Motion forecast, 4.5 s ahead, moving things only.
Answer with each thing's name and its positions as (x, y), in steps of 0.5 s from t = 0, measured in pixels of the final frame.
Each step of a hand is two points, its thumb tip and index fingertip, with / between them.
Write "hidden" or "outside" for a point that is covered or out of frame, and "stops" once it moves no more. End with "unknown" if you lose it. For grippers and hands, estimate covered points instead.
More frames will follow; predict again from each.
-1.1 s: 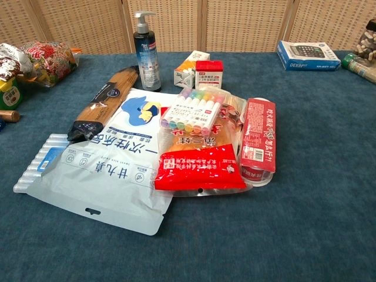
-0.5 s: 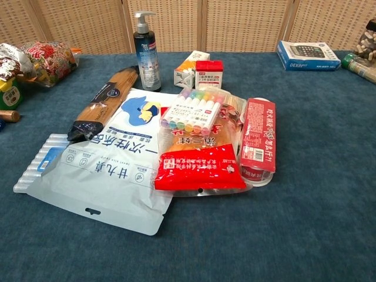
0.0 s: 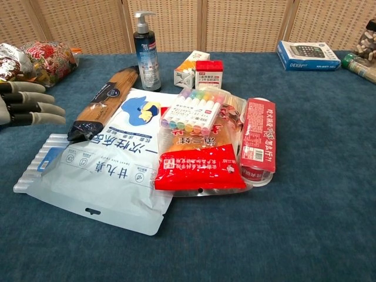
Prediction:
clear pack of white sticks with blue label: (49, 163) (49, 163) (49, 163) (49, 163) (49, 163) (49, 163) (49, 163) (48, 164) (29, 140) (8, 70)
five-fingered robot hand: (0, 144)/(65, 120) (0, 164)/(73, 141) (0, 171)/(62, 148) (1, 173)/(67, 150) (5, 169)/(77, 142) (12, 168)/(80, 144) (22, 168)/(83, 145) (27, 167)/(74, 150) (13, 139)/(52, 127) (1, 69)/(26, 58)

